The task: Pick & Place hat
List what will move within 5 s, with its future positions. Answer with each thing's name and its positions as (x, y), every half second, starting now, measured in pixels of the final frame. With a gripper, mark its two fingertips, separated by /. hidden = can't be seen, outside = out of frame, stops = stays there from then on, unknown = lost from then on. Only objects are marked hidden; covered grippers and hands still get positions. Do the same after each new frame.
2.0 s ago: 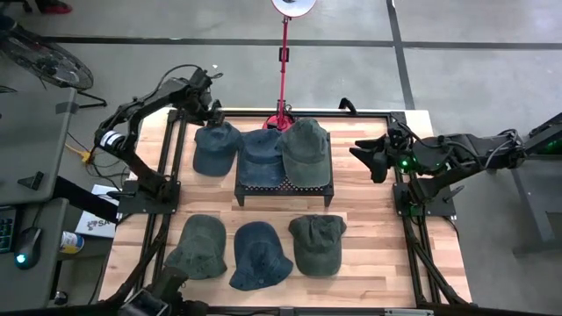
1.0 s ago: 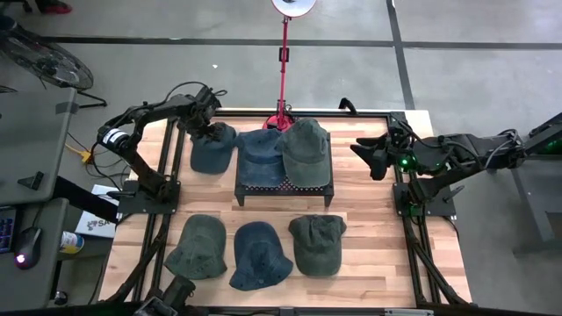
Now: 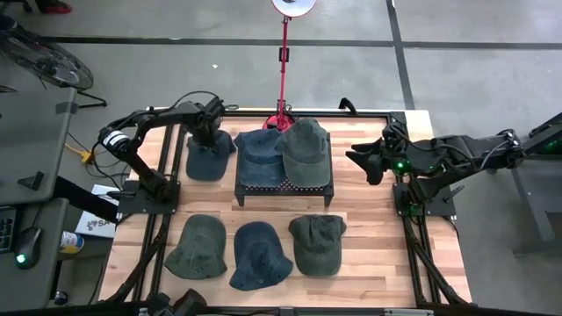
dark blue baseball cap: (209, 155) (202, 140) (211, 124) (223, 120) (240, 132) (250, 136) (259, 141) (264, 145) (261, 149) stops
robot's left gripper: (207, 145)/(208, 145) (202, 129)/(202, 129) (199, 107)/(199, 107) (220, 108)/(220, 108) (237, 122)/(237, 122) (259, 126)/(259, 126) (261, 128)/(261, 128) (260, 131)/(260, 131) (255, 142)/(255, 142) (252, 151)/(252, 151) (258, 147)/(258, 147)

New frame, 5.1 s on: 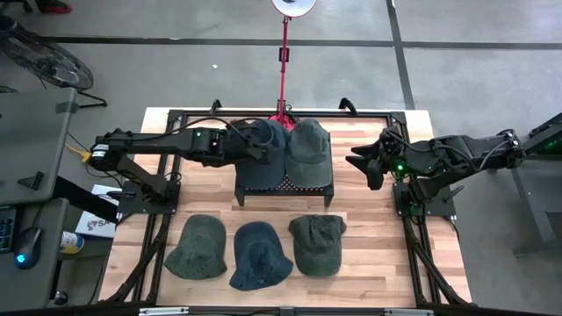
robot's left gripper: (260, 146)/(260, 146) (260, 139)/(260, 139) (265, 138)/(268, 141) (263, 133)/(269, 140) (262, 129)/(268, 135) (264, 128)/(270, 135) (259, 133)/(268, 142) (255, 132)/(266, 144) (251, 132)/(263, 144) (250, 129)/(262, 142) (253, 123)/(264, 137)
robot's right gripper: (345, 159)/(350, 151) (345, 159)/(350, 151) (345, 159)/(350, 151) (345, 159)/(351, 151) (346, 162)/(351, 154) (346, 164)/(351, 156) (346, 165)/(351, 157) (346, 166)/(351, 157) (346, 166)/(351, 158) (346, 166)/(351, 158) (346, 174)/(350, 165)

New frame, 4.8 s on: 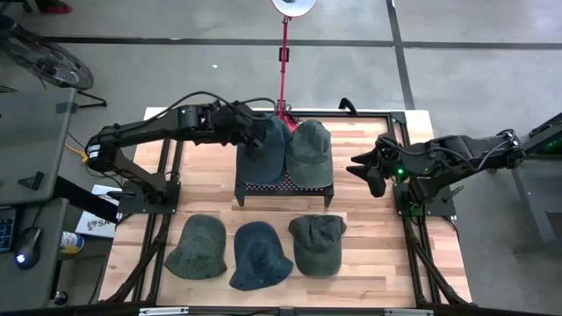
dark green baseball cap: (317, 244) (317, 244) (317, 244) (317, 244) (317, 244) (317, 244) (317, 245) (319, 247) (324, 255) (326, 258) (324, 248)
robot's left gripper: (251, 125)/(263, 138) (254, 126)/(265, 139) (253, 136)/(262, 152) (252, 141)/(257, 159) (249, 143)/(254, 162) stops
robot's right gripper: (346, 169)/(350, 161) (344, 183)/(348, 175) (329, 224)/(337, 219) (312, 245)/(322, 243) (308, 237)/(318, 235) (314, 234)/(325, 233) (314, 235)/(325, 234) (318, 240)/(328, 239) (332, 252)/(332, 252) (333, 249)/(333, 249) (330, 241)/(330, 241)

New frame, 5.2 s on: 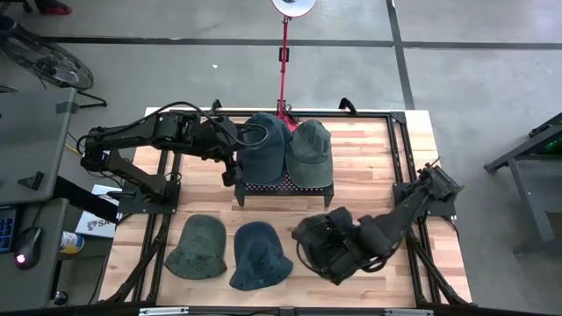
dark green baseball cap: (323, 242) (318, 206) (321, 158) (311, 148) (307, 151) stops
robot's left gripper: (246, 146)/(251, 165) (252, 143)/(257, 161) (258, 116)/(265, 136) (250, 93)/(259, 114) (253, 87)/(262, 108) (253, 87)/(262, 108) (253, 87)/(262, 108) (254, 88)/(263, 109) (254, 89)/(263, 110) (253, 89)/(262, 110) (247, 95)/(258, 114)
robot's right gripper: (334, 233)/(334, 233) (329, 198)/(329, 198) (336, 150)/(336, 150) (320, 138)/(320, 138) (313, 140)/(313, 140) (315, 145)/(315, 145) (316, 145)/(316, 145) (314, 143)/(317, 143) (317, 132)/(327, 132) (328, 131)/(337, 128) (342, 158)/(350, 149)

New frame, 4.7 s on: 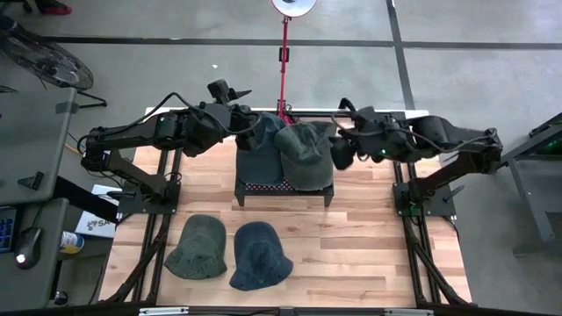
robot's left gripper: (251, 90)/(260, 111) (250, 106)/(260, 125) (254, 128)/(263, 146) (229, 158)/(239, 174) (216, 185)/(227, 200) (205, 215)/(217, 227) (188, 242)/(202, 251) (174, 262)/(181, 278) (166, 272)/(171, 291) (184, 262)/(186, 281) (177, 260)/(179, 279)
robot's right gripper: (330, 139)/(338, 133) (349, 169)/(355, 159) (349, 211)/(353, 201) (355, 211)/(357, 201) (354, 211)/(355, 201) (351, 216)/(352, 205) (351, 215)/(352, 205) (350, 213)/(352, 203) (350, 213)/(352, 202) (351, 212)/(352, 202) (350, 207)/(352, 197)

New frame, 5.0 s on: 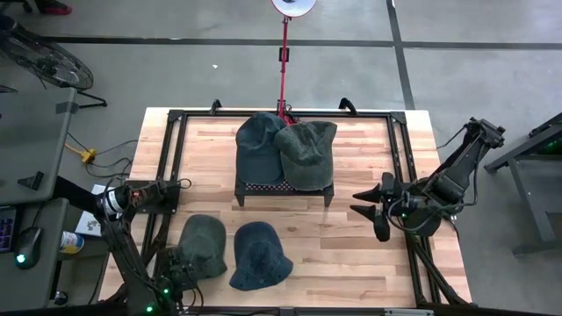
green bucket hat: (198, 248) (200, 244) (202, 240) (203, 237) (204, 235) (205, 233) stops
robot's left gripper: (177, 260)/(179, 279) (183, 263)/(181, 282) (181, 254)/(182, 271) (188, 245)/(189, 261) (189, 245)/(191, 261) (195, 246)/(195, 260) (196, 241)/(197, 252) (197, 247)/(197, 247) (198, 257)/(198, 257) (200, 249)/(203, 252) (188, 246)/(204, 250)
robot's right gripper: (350, 207)/(352, 197) (350, 209)/(353, 199) (351, 212)/(353, 202) (352, 214)/(353, 205) (353, 213)/(354, 203) (353, 213)/(354, 203) (353, 214)/(354, 204) (353, 216)/(355, 207) (352, 218)/(355, 210) (356, 227)/(357, 220) (356, 229)/(358, 221)

